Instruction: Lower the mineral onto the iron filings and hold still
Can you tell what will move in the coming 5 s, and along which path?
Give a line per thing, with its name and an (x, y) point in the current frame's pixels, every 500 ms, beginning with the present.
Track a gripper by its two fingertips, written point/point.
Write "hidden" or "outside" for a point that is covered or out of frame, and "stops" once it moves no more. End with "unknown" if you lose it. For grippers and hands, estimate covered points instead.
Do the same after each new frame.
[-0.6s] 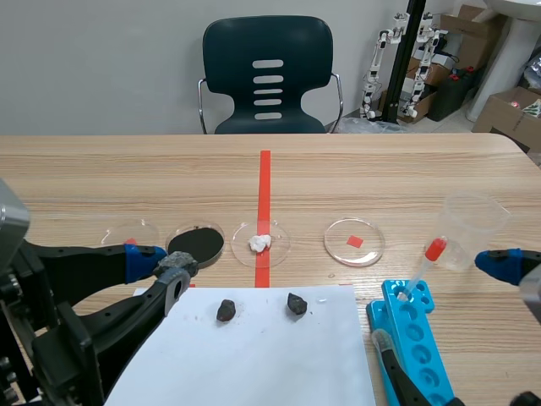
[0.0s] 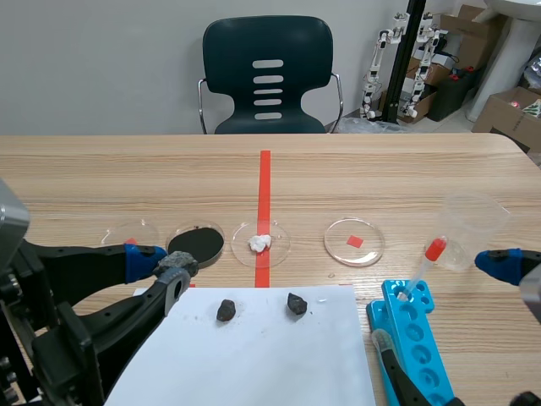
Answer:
robot's left gripper: (169, 268)/(180, 279) (168, 246)/(178, 256) (184, 214)/(194, 218) (195, 206)/(204, 206) (198, 214)/(207, 213) (190, 227)/(198, 227) (189, 235)/(198, 235) (189, 234)/(198, 235) (189, 234)/(198, 235) (188, 231)/(196, 232) (166, 182)/(175, 183)

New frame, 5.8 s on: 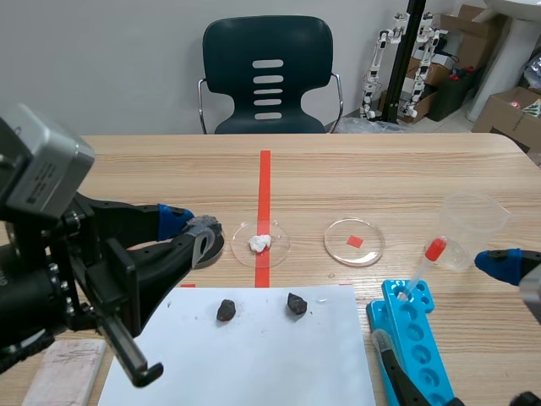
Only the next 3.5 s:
grey mineral rock: (202, 226) (206, 251) (199, 268) (189, 277) stops
robot's left gripper: (197, 228)/(206, 237) (208, 257)/(220, 270) (195, 277)/(207, 292) (182, 281)/(193, 295) stops

